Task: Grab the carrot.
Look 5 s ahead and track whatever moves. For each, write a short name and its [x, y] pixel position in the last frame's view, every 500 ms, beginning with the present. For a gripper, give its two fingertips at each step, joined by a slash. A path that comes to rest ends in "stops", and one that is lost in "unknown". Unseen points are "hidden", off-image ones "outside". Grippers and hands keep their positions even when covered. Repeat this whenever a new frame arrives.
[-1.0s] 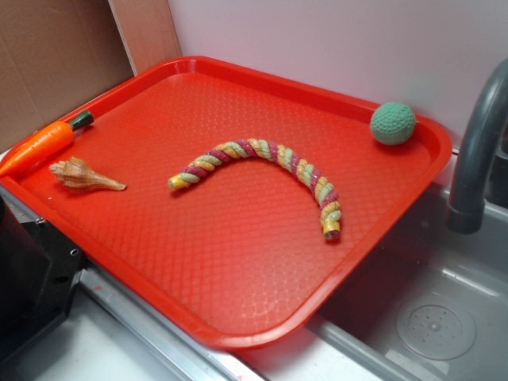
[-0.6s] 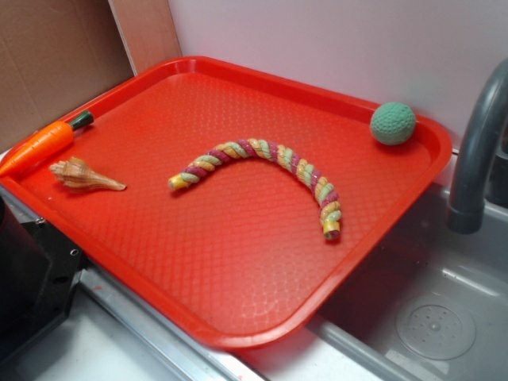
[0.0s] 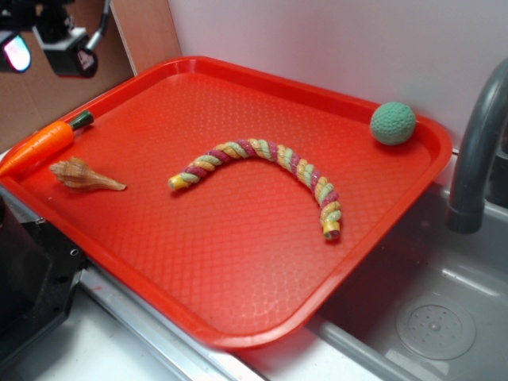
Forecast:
orange toy carrot: [44, 144] [49, 143] [72, 140] [84, 144] [97, 159] [97, 163] [97, 165] [97, 165] [97, 164] [75, 124] [52, 84]
tan conch seashell: [83, 175] [82, 176] [78, 180] [77, 181] [74, 187] [74, 187] [74, 187] [73, 187] [71, 187] [75, 179] [78, 171]
robot's right gripper: [27, 65]/[81, 70] [22, 115]/[69, 121] [51, 151]/[89, 163] [72, 158]/[99, 170] [84, 98]/[97, 104] [109, 5]/[122, 9] [89, 70]/[93, 88] [84, 126]/[83, 155] [117, 160]/[117, 190] [111, 167]/[117, 191] [76, 87]/[100, 105]

